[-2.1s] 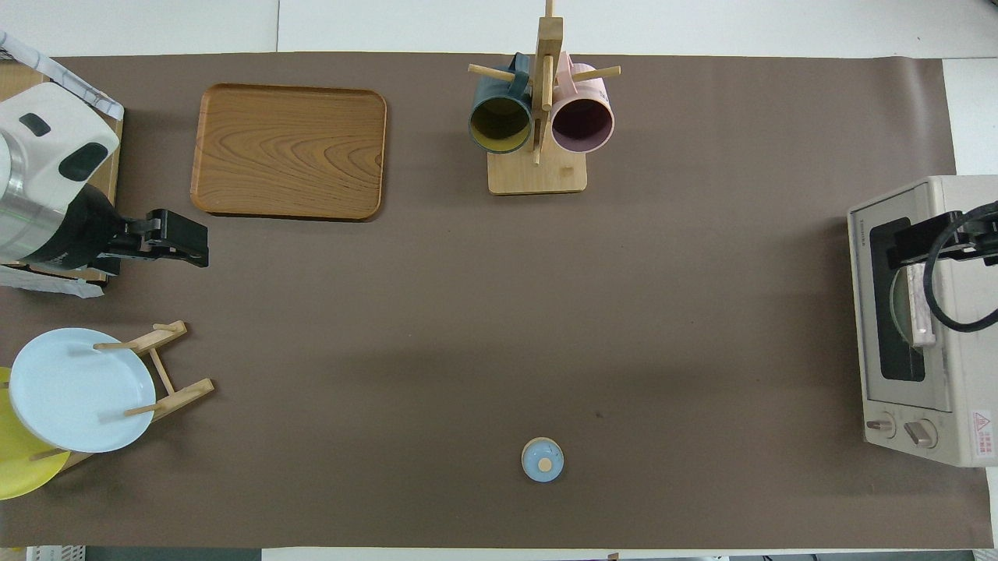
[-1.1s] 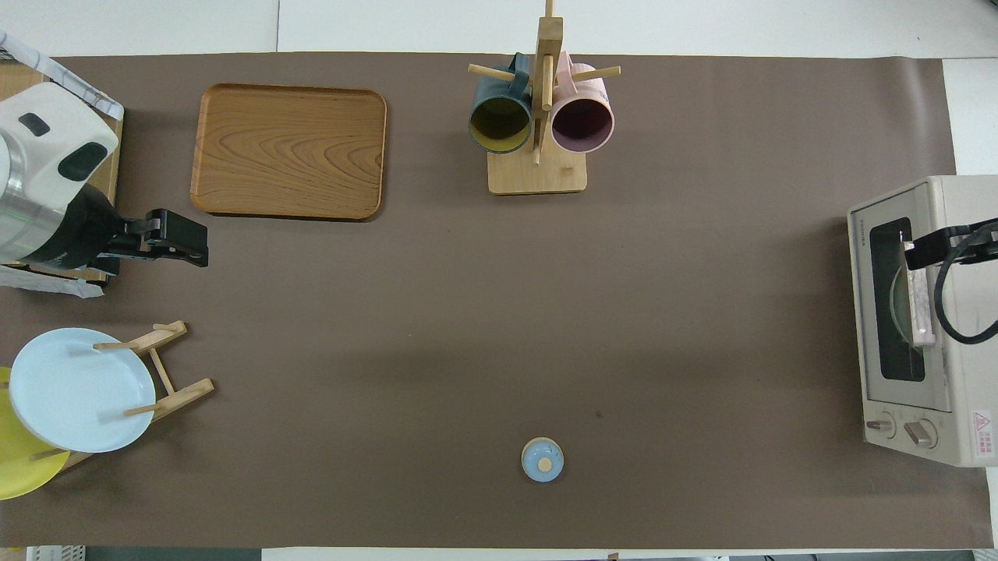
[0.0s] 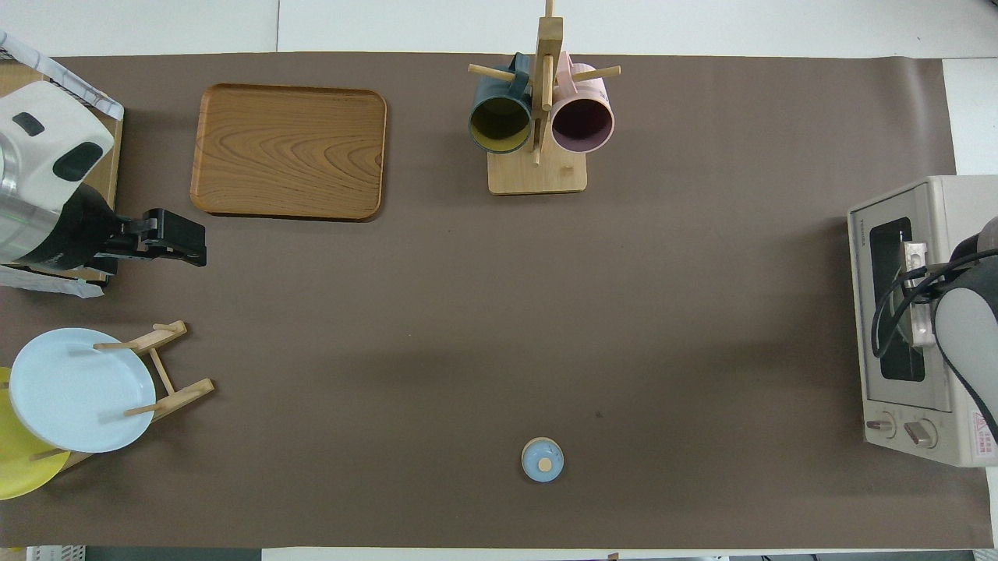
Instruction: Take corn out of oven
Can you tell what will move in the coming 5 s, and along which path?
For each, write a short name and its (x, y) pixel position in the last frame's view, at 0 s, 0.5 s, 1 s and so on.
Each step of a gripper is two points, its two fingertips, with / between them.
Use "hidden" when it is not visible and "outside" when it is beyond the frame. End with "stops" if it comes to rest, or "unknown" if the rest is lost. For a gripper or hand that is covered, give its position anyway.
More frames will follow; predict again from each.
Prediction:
toaster oven door: (901, 296) (898, 296) (881, 296) (845, 299) (830, 302) (815, 304) stops
yellow corn cob: hidden hidden hidden hidden hidden (901, 319) hidden hidden hidden hidden (758, 292)
robot's left gripper: (193, 251)/(108, 260) (192, 251)/(108, 260) (192, 251)/(108, 260) (192, 245)/(107, 254) (192, 244)/(107, 253) (192, 242)/(108, 251) (190, 239)/(106, 249) (194, 237)/(110, 247) (204, 234)/(122, 242) stops
robot's right gripper: (924, 295)/(924, 295) (917, 295)/(916, 295) (881, 295)/(881, 295) (808, 295)/(807, 295) (763, 288)/(762, 288) (740, 286)/(740, 286) (766, 279)/(745, 278) (829, 292)/(791, 292) (840, 307)/(817, 306) (813, 294)/(812, 294) (666, 297)/(665, 297)

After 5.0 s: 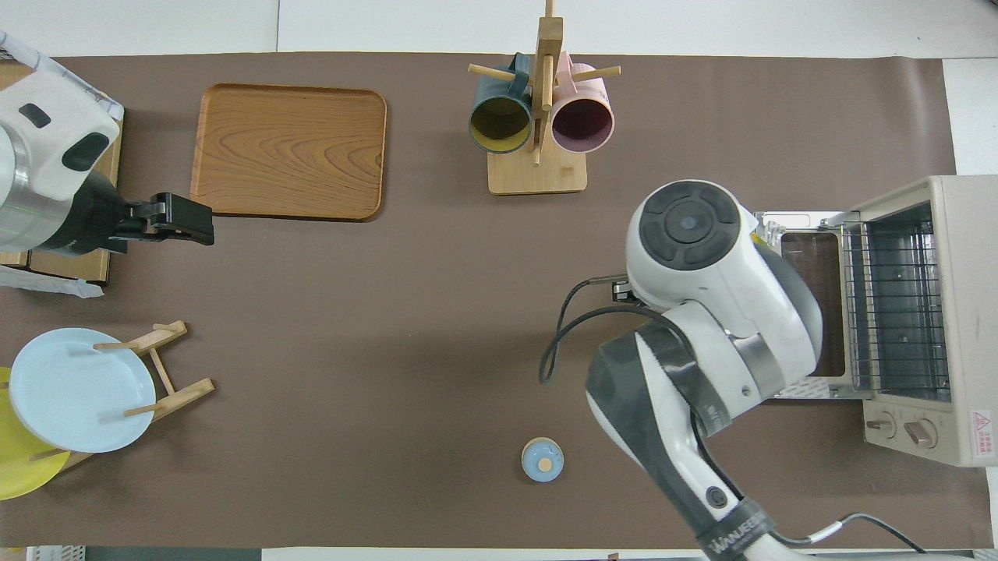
toaster oven door: (809, 305) (809, 305) (809, 305) (809, 305) (809, 305) (809, 305) (809, 305) (817, 304) (849, 300) (893, 297) (901, 296)
light green plate: hidden (590, 324) (546, 336) (539, 337) stops
yellow corn cob: (759, 291) (615, 328) (564, 338) (544, 342) (532, 343) (527, 345) (532, 343) (532, 343) (533, 343) (532, 343) (468, 286)
robot's left gripper: (200, 229)/(118, 238) (192, 229)/(110, 238) (172, 224)/(90, 235) (175, 222)/(93, 233) (213, 233)/(132, 238) (368, 262)/(295, 262) (503, 287)/(442, 295) (547, 316)/(492, 323) (547, 309)/(496, 323) (535, 313)/(506, 322) (490, 257)/(458, 266)
robot's right gripper: (667, 297)/(666, 297) (531, 329)/(529, 328) (485, 337)/(484, 337) (522, 321)/(498, 320) (645, 294)/(644, 294) (727, 303)/(726, 303) (742, 307)/(742, 307) (753, 306)/(753, 306) (810, 301)/(810, 301) (916, 300)/(915, 300) (962, 321)/(961, 321)

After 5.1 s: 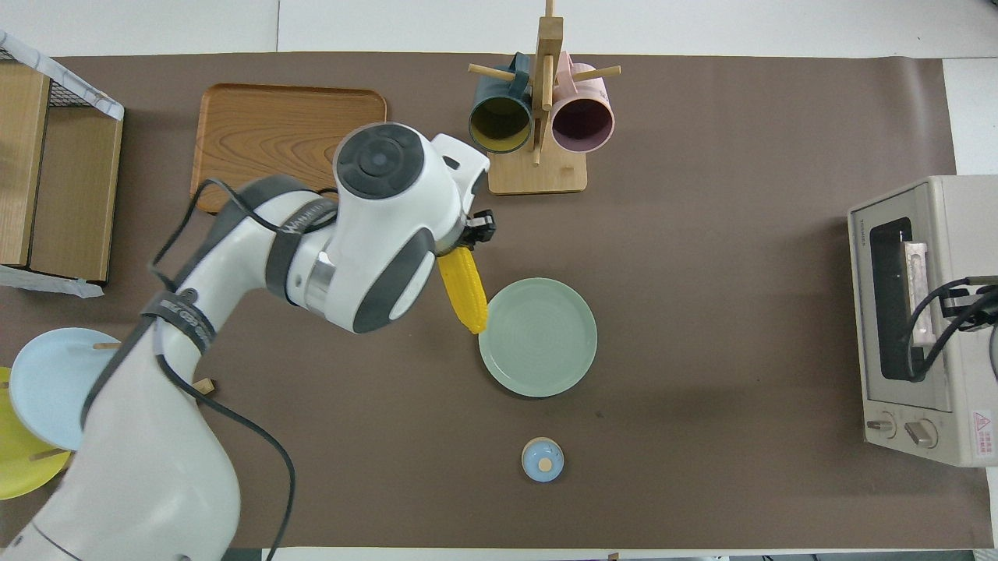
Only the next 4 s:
yellow corn cob: (458, 277) (346, 178) (319, 142) (313, 132) (314, 132) (323, 137) stops
robot's left gripper: (470, 240)/(438, 249) (350, 139)/(317, 146) (326, 106)/(296, 111) (321, 102)/(292, 105) (323, 103)/(292, 106) (329, 100)/(276, 105) (270, 113)/(203, 121) (203, 199)/(119, 211) (204, 272)/(118, 285)
robot's right gripper: (970, 322)/(969, 322) (987, 301)/(931, 302) (986, 250)/(893, 257) (975, 245)/(883, 253) (951, 260)/(858, 269) (961, 283)/(868, 289) (962, 274)/(869, 280) stops

